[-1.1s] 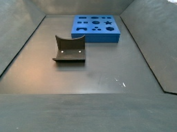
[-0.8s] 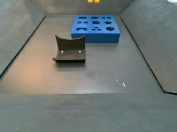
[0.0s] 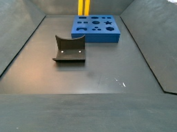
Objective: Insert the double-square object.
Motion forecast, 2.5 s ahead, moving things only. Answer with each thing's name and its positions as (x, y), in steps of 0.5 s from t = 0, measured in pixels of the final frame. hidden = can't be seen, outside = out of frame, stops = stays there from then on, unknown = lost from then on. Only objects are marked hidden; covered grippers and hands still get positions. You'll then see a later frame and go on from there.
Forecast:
yellow double-square peg: (84, 7) (79, 8) (83, 9) stops

